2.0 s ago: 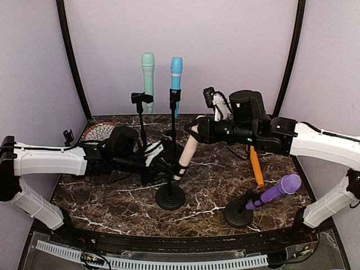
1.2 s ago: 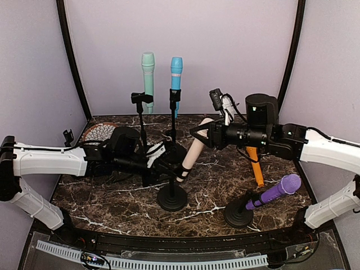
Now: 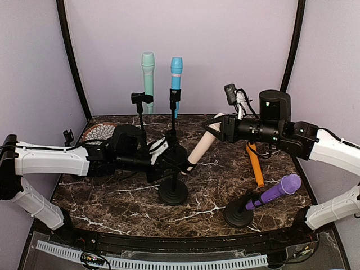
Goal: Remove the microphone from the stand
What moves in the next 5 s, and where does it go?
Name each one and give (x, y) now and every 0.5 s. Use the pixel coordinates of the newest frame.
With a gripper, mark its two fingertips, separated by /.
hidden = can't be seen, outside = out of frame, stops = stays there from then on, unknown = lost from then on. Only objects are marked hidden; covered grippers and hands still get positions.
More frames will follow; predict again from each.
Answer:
pale pink microphone: (204, 142) (205, 143) (211, 128) (219, 115) (261, 120) (275, 141) (275, 155) (272, 164) (269, 169) (270, 169) (272, 170)
short black microphone stand: (174, 182) (176, 185) (175, 184) (174, 183) (149, 170) (115, 157) (103, 158) (101, 159) stops
left gripper: (176, 172)/(177, 166) (178, 174)/(179, 168) (176, 173)/(177, 167) (174, 171)/(175, 166) (150, 160)/(150, 155) (116, 148)/(114, 143) (103, 147)/(101, 143) (101, 148)/(99, 143) (99, 149)/(95, 142) (99, 145)/(93, 140) (107, 144)/(99, 140)
right gripper: (202, 125)/(208, 121) (202, 129)/(209, 124) (209, 110)/(215, 106) (219, 95)/(224, 92) (258, 102)/(264, 99) (270, 124)/(279, 123) (271, 137)/(282, 137) (269, 148)/(279, 148) (265, 151)/(278, 153) (268, 140)/(276, 138) (270, 126)/(274, 121)

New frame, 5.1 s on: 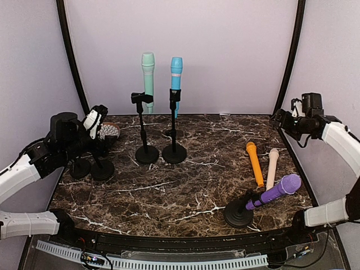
purple microphone: (276, 191) (276, 191) (276, 191) (276, 191) (276, 191) (250, 175) (223, 159) (196, 142) (178, 141) (174, 141) (174, 141)
short black microphone stand: (241, 210) (241, 210) (241, 210) (241, 210) (241, 210) (220, 199) (198, 188) (176, 176) (165, 177) stops
left gripper: (114, 146)/(106, 141) (194, 194)/(188, 181) (238, 207)/(241, 191) (246, 203)/(251, 192) (247, 200)/(250, 195) (224, 191)/(226, 185) (199, 181)/(201, 175) (175, 171)/(176, 165) (164, 171)/(164, 166) (161, 173)/(161, 164) (157, 162)/(157, 152)
right gripper: (270, 120)/(274, 115) (258, 117)/(263, 115) (260, 123)/(264, 119) (262, 123)/(265, 120) (262, 124)/(265, 120) (263, 122)/(267, 119) (264, 121)/(268, 118) (266, 119)/(270, 117) (239, 130)/(244, 126) (223, 125)/(227, 121) (191, 119)/(195, 115)

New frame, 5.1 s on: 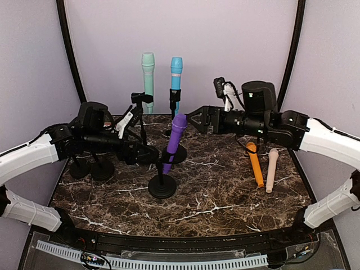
purple microphone: (174, 141) (174, 141) (174, 143) (173, 144) (172, 145) (174, 146) (181, 150) (186, 154) (184, 150) (186, 149) (192, 149)
short black microphone stand: (163, 178) (163, 178) (163, 178) (162, 178) (162, 180) (163, 181) (167, 187) (170, 193) (165, 186) (167, 185) (172, 189)
left gripper: (156, 160)/(156, 150) (157, 163)/(157, 154) (161, 171)/(161, 165) (161, 171)/(162, 165) (161, 170)/(162, 165) (162, 171)/(163, 167) (166, 176)/(167, 171) (169, 182)/(170, 177) (167, 176)/(168, 171) (168, 175)/(169, 170) (172, 179)/(173, 174)
right gripper: (186, 119)/(190, 115) (168, 131)/(171, 123) (170, 127)/(173, 122) (169, 127)/(172, 122) (168, 128)/(172, 123) (170, 129)/(173, 124) (176, 132)/(181, 127) (181, 137)/(187, 132) (182, 131)/(186, 126) (184, 129)/(189, 125) (191, 131)/(197, 126)

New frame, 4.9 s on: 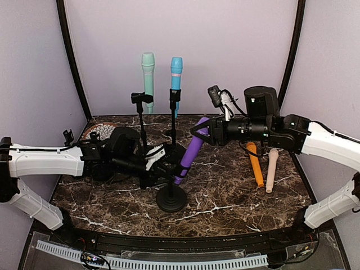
purple microphone: (192, 150) (192, 145) (194, 137) (201, 127) (220, 124) (246, 148) (247, 162) (244, 168) (244, 171) stops
short black microphone stand: (172, 189) (170, 186) (166, 183) (166, 185) (160, 184) (132, 158) (123, 149) (120, 142) stops
left gripper: (172, 179)/(173, 174) (171, 177)/(172, 172) (168, 174)/(169, 169) (167, 177)/(168, 172) (160, 174)/(161, 169) (132, 148)/(131, 143) (124, 139)/(122, 134) (121, 133)/(119, 128) (120, 131)/(118, 127) (121, 133)/(117, 127) (121, 126)/(115, 121)
right gripper: (191, 131)/(196, 126) (192, 126)/(197, 121) (196, 115)/(200, 111) (206, 103)/(211, 99) (222, 101)/(227, 98) (241, 128)/(251, 126) (240, 144)/(251, 143) (235, 149)/(245, 148) (235, 153)/(245, 152) (232, 153)/(245, 152) (229, 142)/(237, 138)

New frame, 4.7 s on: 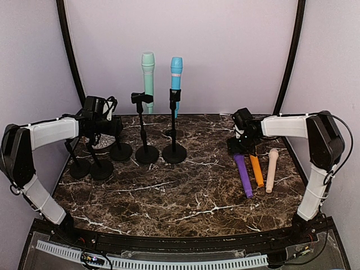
mint green microphone: (148, 81) (148, 81) (148, 81) (148, 81) (148, 81) (147, 81) (149, 86) (160, 99) (170, 112) (174, 118) (170, 119)
tall black microphone stand: (144, 134) (144, 134) (144, 134) (144, 134) (144, 134) (143, 134) (144, 141) (151, 157) (159, 173) (162, 181) (160, 182)
left gripper: (121, 133)/(117, 127) (123, 123)/(116, 119) (140, 125)/(138, 121) (143, 116)/(141, 112) (144, 113)/(142, 110) (144, 111)/(141, 108) (145, 117)/(142, 114) (152, 134)/(151, 130) (160, 151)/(160, 146) (164, 157)/(163, 152) (162, 157)/(160, 151)
right gripper: (230, 152)/(245, 151) (228, 136)/(234, 132) (226, 133)/(231, 129) (226, 136)/(231, 133) (227, 136)/(231, 132) (227, 138)/(231, 134) (227, 138)/(231, 134) stops

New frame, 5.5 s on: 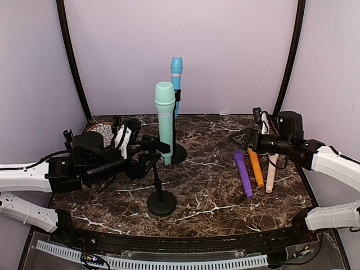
mint green microphone: (165, 120) (163, 120) (154, 112) (164, 118) (165, 122) (164, 125) (164, 125) (163, 125) (163, 125) (163, 128) (164, 132)
tall black microphone stand: (158, 182) (155, 180) (152, 177) (156, 180) (156, 181) (156, 182) stops
left gripper: (159, 157)/(156, 151) (155, 152)/(152, 143) (147, 146)/(143, 137) (148, 147)/(145, 139) (150, 137)/(148, 131) (152, 128)/(151, 124) (154, 137)/(154, 130) (154, 140)/(154, 132) (154, 141)/(153, 133) (154, 143)/(154, 135) (155, 147)/(155, 140)
right gripper: (228, 138)/(233, 135) (232, 139)/(237, 135) (235, 138)/(240, 135) (236, 139)/(241, 135) (236, 140)/(241, 136) (237, 141)/(241, 137) (237, 144)/(241, 140) (236, 145)/(240, 141) stops

